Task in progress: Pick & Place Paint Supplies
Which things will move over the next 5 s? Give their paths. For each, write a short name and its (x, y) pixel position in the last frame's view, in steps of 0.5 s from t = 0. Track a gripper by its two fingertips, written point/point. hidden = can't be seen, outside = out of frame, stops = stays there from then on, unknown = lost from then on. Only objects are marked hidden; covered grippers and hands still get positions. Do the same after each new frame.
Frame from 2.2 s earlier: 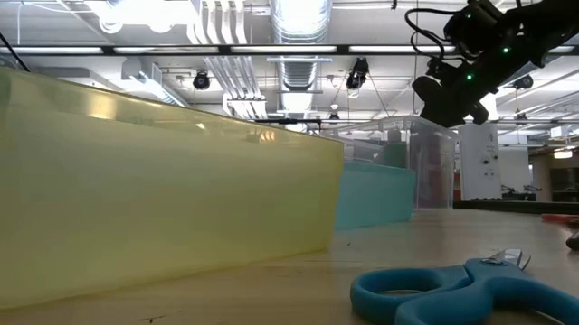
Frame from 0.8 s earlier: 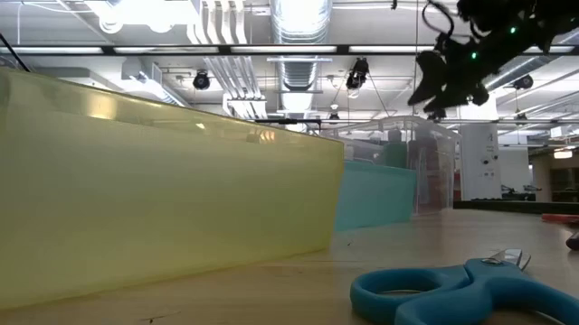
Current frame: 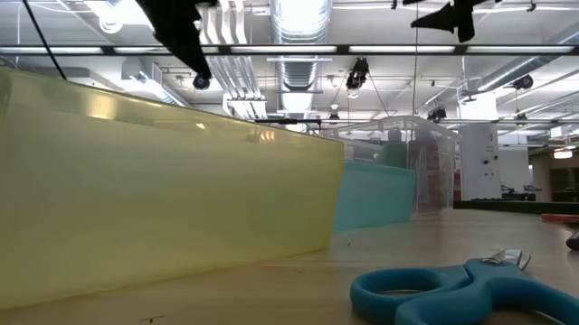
blue paint bottle: hidden hidden hidden hidden hidden hidden hidden (305, 60) (324, 63) (351, 76) (361, 113)
robot's left gripper: (207, 69)/(210, 70) (243, 97)/(244, 94) (257, 112)/(258, 110) (249, 128)/(251, 125) (253, 135)/(257, 132) (255, 137)/(260, 134) (256, 135)/(259, 133) (282, 38)/(285, 34) (317, 30)/(320, 24) (345, 35)/(348, 28) (357, 69)/(360, 64)
robot's right gripper: (402, 4)/(409, 24) outside/(409, 10) outside/(409, 10) outside/(408, 10) outside/(408, 10) outside/(408, 10) outside/(408, 13) outside/(408, 13) outside/(410, 20) (403, 0)/(410, 21) (402, 5)/(410, 25)

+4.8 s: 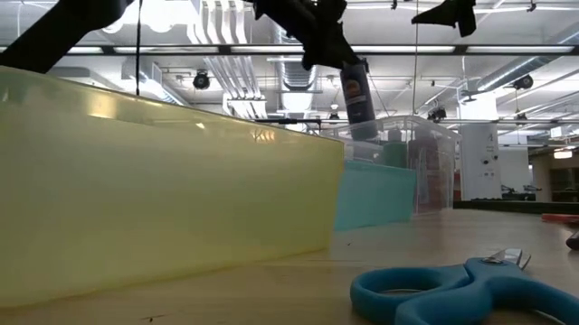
blue paint bottle: (358, 97) (365, 137) (363, 158) (364, 165) (366, 168) (368, 169) (370, 169) stops
robot's left gripper: (352, 56)/(355, 50) (361, 91)/(365, 86) (361, 113)/(366, 110) (363, 119)/(368, 116) (366, 119)/(370, 116) (368, 123)/(373, 120) (367, 124)/(378, 116) (366, 88)/(378, 79) (285, 77)/(295, 71) (192, 115)/(204, 109) (88, 137)/(125, 134)
robot's right gripper: (403, 1)/(410, 21) (401, 15)/(408, 34) (400, 14)/(407, 34) (401, 13)/(408, 32) (401, 13)/(408, 32) (401, 13)/(408, 32) (401, 13)/(408, 32) (402, 12)/(409, 31) (401, 5)/(408, 25) stops

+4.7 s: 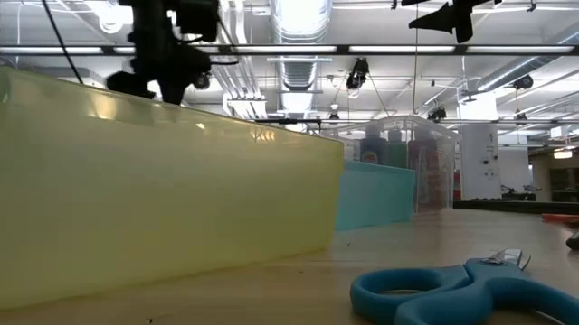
robot's left gripper: (148, 119)/(172, 113) (48, 149)/(90, 151) (22, 161)/(47, 164) outside/(23, 183) outside/(8, 206) outside/(2, 218) outside/(0, 219) outside outside outside (8, 210)/(8, 210)

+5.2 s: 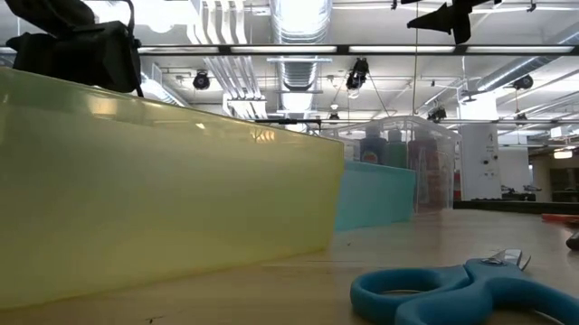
robot's left gripper: (7, 209)/(7, 209) outside/(11, 199) outside/(23, 206) outside/(28, 215) (12, 213)/(38, 214) (23, 212)/(40, 214) (30, 211)/(37, 211) (48, 197)/(59, 196) (90, 178)/(100, 176) (143, 155)/(151, 150) (192, 112)/(197, 105)

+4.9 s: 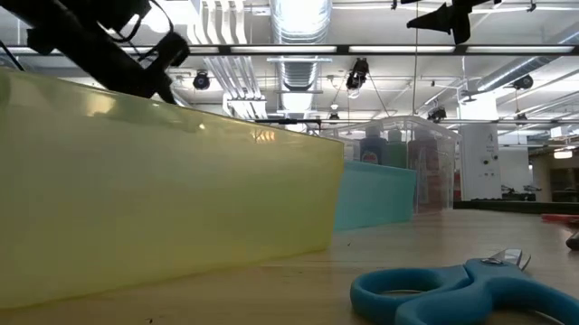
black-handled scissors: hidden (183, 80) (172, 74) hidden hidden hidden hidden hidden hidden hidden hidden
red-handled scissors: (572, 219) (572, 219) (572, 219) (572, 219) (572, 219) (572, 219) (572, 219) (572, 219) (572, 219) (572, 219) (523, 219)
robot's left gripper: (186, 122)/(191, 116) (184, 71)/(186, 64) (155, 79)/(150, 68) (151, 111)/(141, 96) (195, 19)/(188, 0) outside outside outside outside stops
robot's right gripper: (400, 3)/(406, 25) (400, 3)/(406, 25) (401, 10)/(407, 31) (401, 9)/(407, 30) (408, 18)/(410, 43) (427, 33)/(422, 67) (484, 93)/(508, 103) (512, 149)/(550, 150) (540, 194)/outside (538, 217)/outside (466, 192)/(507, 206)

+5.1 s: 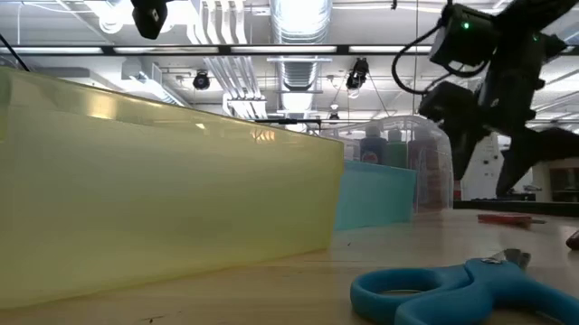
red-handled scissors: (510, 219) (512, 219) (512, 219) (510, 212) (508, 204) (481, 116) (359, 79) (243, 70) (173, 64) hidden hidden
robot's right gripper: (457, 180)/(496, 195) (509, 197)/(553, 200) (517, 219)/(565, 222) (522, 227)/(537, 227) (504, 209)/(504, 209) (457, 136)/(457, 136) (339, 95)/(339, 95) (207, 84)/(207, 85) (182, 76)/(184, 79) (214, 61)/(231, 85) (301, 38)/(306, 65)

